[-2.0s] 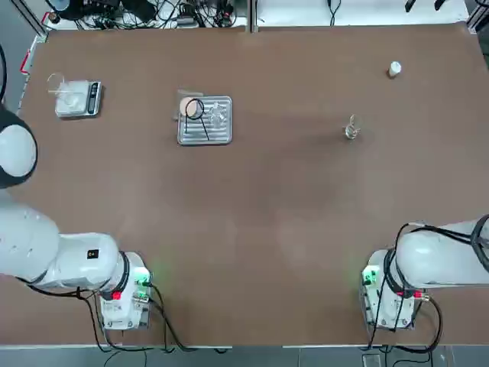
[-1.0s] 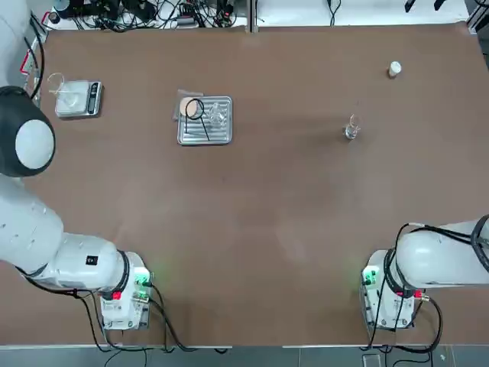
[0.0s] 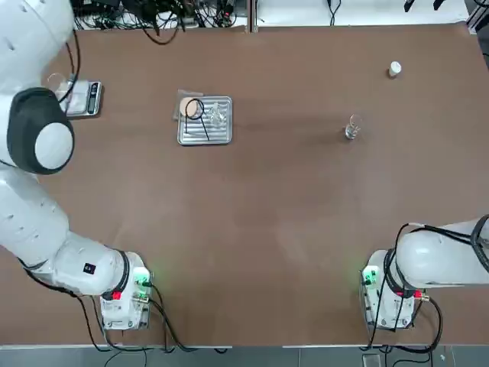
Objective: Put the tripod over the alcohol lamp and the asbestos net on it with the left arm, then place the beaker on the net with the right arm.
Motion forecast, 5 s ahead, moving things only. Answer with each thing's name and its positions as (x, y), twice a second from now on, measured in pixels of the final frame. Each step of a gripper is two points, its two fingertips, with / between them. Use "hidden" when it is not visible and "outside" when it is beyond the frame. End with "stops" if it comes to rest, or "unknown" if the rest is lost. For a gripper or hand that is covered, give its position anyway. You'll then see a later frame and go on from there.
left gripper: (158, 35)/(184, 31) (182, 63)/(204, 60) (206, 92)/(223, 89) (211, 99)/(227, 96) (211, 107)/(226, 104) (210, 110)/(224, 108) (211, 111)/(222, 109) (211, 112)/(221, 110) (211, 113)/(220, 111) (212, 113)/(220, 111) (215, 106)/(223, 104)

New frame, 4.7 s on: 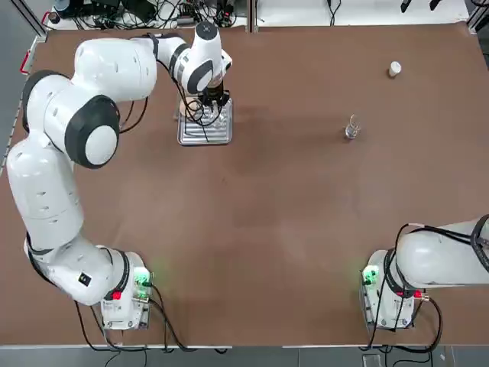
glass alcohol lamp: (217, 115) (221, 102) (229, 96) (255, 111) (266, 121) (268, 127) (270, 131) stops
left gripper: (212, 112)/(220, 111) (217, 101)/(225, 99) (225, 95)/(234, 93) (250, 110)/(259, 109) (262, 120)/(271, 118) (264, 126)/(274, 123) (259, 122)/(270, 119) (243, 105)/(257, 101) (223, 92)/(239, 88) (191, 101)/(208, 97) (180, 117)/(194, 112)
right gripper: (403, 11)/(432, 9) (403, 12)/(432, 10) (402, 12)/(431, 10) (401, 12)/(430, 10) (400, 12)/(429, 10) (400, 13)/(429, 11) (399, 14)/(428, 12) (397, 16)/(425, 14) (394, 19)/(421, 17) (386, 21)/(412, 19) (377, 26)/(398, 20)

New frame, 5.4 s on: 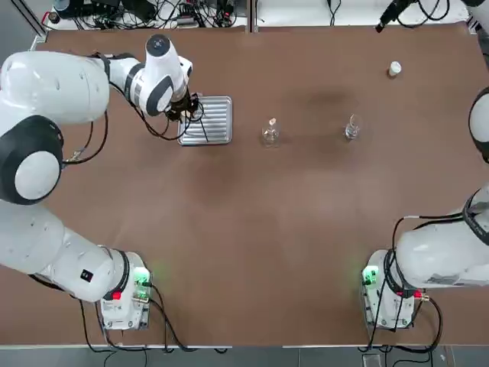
black wire tripod: (196, 119) (196, 119) (195, 120) (197, 117) (209, 97) (234, 97) (253, 109) (264, 115) (269, 117) (270, 120) (271, 123)
left gripper: (182, 122)/(193, 118) (184, 123)/(191, 120) (185, 123)/(191, 121) (188, 119)/(192, 117) (199, 96)/(203, 94) (224, 95)/(228, 93) (244, 107)/(249, 105) (255, 113)/(260, 111) (260, 117)/(264, 114) (261, 120)/(265, 118) (261, 124)/(266, 122)
right gripper: (377, 31)/(384, 23) (380, 31)/(379, 45) (379, 47)/(380, 67) (377, 68)/(381, 90) (377, 94)/(383, 116) (378, 110)/(381, 132) (371, 115)/(374, 137) (367, 114)/(368, 138) (368, 112)/(369, 134) (367, 110)/(367, 133) (364, 111)/(365, 134)

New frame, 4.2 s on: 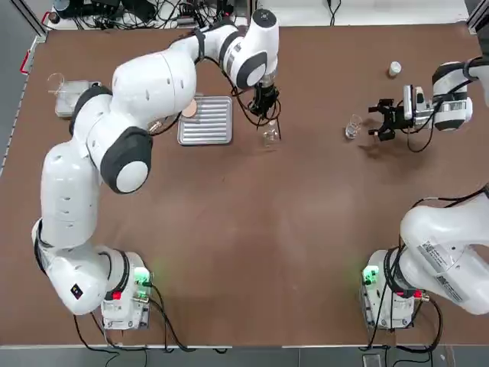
black wire tripod: (270, 118) (270, 121) (271, 125) stops
left gripper: (261, 118)/(265, 115) (261, 122)/(266, 119) (262, 125)/(266, 123) (262, 128)/(267, 126) (262, 128)/(267, 126) (262, 128)/(267, 126) (261, 128)/(269, 126) (261, 126)/(272, 124) (252, 107)/(265, 104) (223, 74)/(235, 72) (185, 59)/(197, 56)
right gripper: (368, 110)/(368, 132) (366, 111)/(366, 133) (363, 111)/(364, 134) (361, 112)/(362, 136) (359, 114)/(359, 137) (357, 114)/(358, 138) (355, 115)/(356, 139) (353, 116)/(354, 139) (351, 119)/(352, 137) stops

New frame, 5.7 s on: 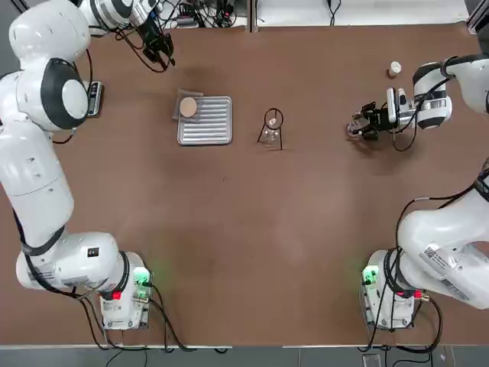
square asbestos net: (188, 107) (188, 107) (188, 107) (188, 107) (188, 107) (188, 107) (188, 105) (189, 97) (189, 89) (201, 77) (233, 80)
left gripper: (166, 68)/(174, 64) (165, 83)/(172, 78) (169, 88)/(175, 82) (174, 94)/(179, 87) (176, 95)/(180, 90) (177, 95)/(181, 91) (178, 93)/(182, 90) (179, 83)/(182, 79) (179, 72)/(182, 69) (190, 59)/(193, 56) (223, 61)/(225, 58)

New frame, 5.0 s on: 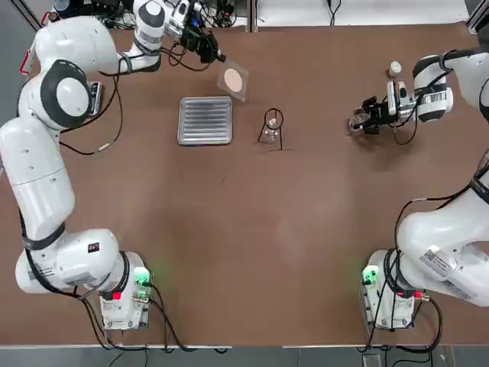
square asbestos net: (233, 80) (261, 87) (273, 102) (274, 118) stops
small glass beaker: (358, 121) (358, 121) (358, 121) (358, 121) (358, 120) (358, 120) (358, 120) (357, 120) (357, 119) (351, 111) (343, 100)
left gripper: (223, 61)/(225, 58) (250, 69)/(252, 66) (262, 84)/(264, 81) (263, 100)/(265, 97) (262, 104)/(264, 101) (260, 104)/(263, 101) (260, 104)/(263, 101) (260, 104)/(262, 100) (256, 102)/(261, 94) (230, 92)/(238, 85) (199, 81)/(210, 76)
right gripper: (354, 112)/(355, 127) (354, 112)/(355, 127) (354, 112)/(355, 127) (354, 112)/(355, 127) (354, 111)/(355, 126) (353, 111)/(354, 126) (353, 111)/(354, 126) (353, 111)/(354, 126) (352, 111)/(353, 126) (346, 103)/(347, 118) (338, 93)/(339, 108)

